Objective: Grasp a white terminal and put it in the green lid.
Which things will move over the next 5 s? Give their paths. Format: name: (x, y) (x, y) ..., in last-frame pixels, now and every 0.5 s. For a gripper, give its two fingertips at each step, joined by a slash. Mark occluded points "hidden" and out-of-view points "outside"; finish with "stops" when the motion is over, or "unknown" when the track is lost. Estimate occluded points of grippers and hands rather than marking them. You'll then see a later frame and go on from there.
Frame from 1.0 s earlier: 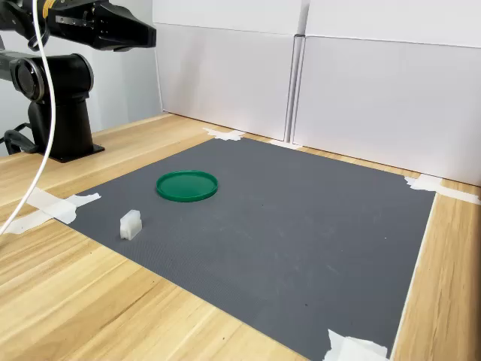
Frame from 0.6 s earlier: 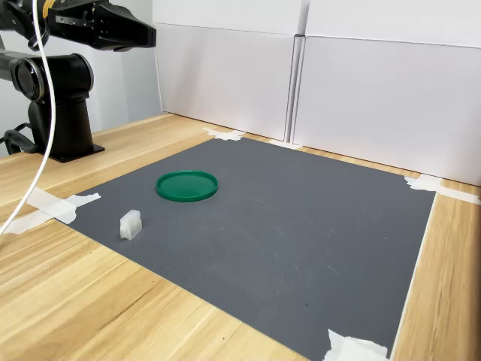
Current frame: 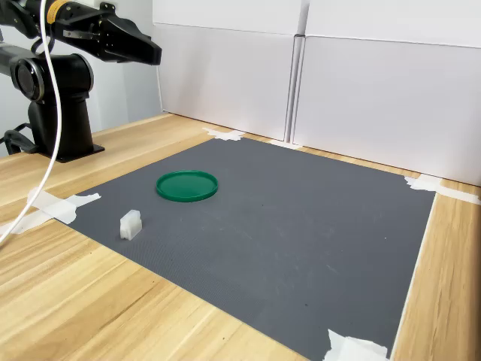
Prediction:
gripper: (158, 64)/(158, 64) (171, 73)/(171, 73) (180, 84)/(180, 84) (190, 78)/(190, 78) (200, 92)/(200, 92) (149, 126)/(146, 132) (105, 166)/(76, 195) (125, 167)/(110, 199) (130, 189)/(118, 224) (130, 204)/(121, 243) (133, 208)/(127, 241)

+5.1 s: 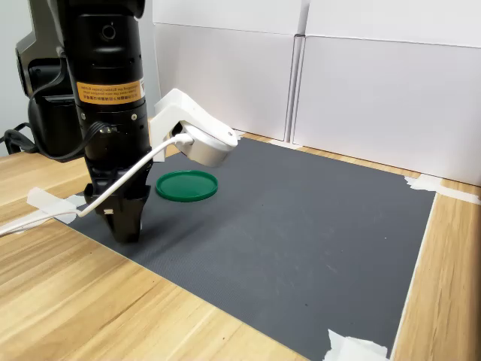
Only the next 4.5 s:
white terminal: (131, 225) (132, 215) (155, 152) (198, 126) (187, 157) (189, 176) (193, 180) (197, 183) (201, 186) (201, 186)
gripper: (133, 209)/(127, 239) (132, 208)/(127, 228) (158, 140)/(160, 152) (197, 115)/(206, 123) (181, 151)/(189, 162) (181, 157)/(191, 170) (187, 145)/(202, 160) (211, 79)/(214, 79) (197, 58)/(197, 58) (170, 20)/(170, 20)

